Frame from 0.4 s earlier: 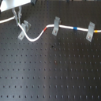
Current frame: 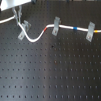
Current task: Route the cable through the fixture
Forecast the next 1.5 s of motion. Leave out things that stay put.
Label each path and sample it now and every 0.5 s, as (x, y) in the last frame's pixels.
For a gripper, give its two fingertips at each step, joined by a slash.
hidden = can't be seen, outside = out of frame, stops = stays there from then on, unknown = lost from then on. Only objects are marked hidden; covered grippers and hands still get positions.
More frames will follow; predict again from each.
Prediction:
white cable with colored bands: (45, 29) (44, 32) (43, 33) (43, 30)
robot gripper: (18, 25)/(20, 22) (19, 16)/(21, 14) (22, 11)/(23, 8) (17, 11)/(19, 9)

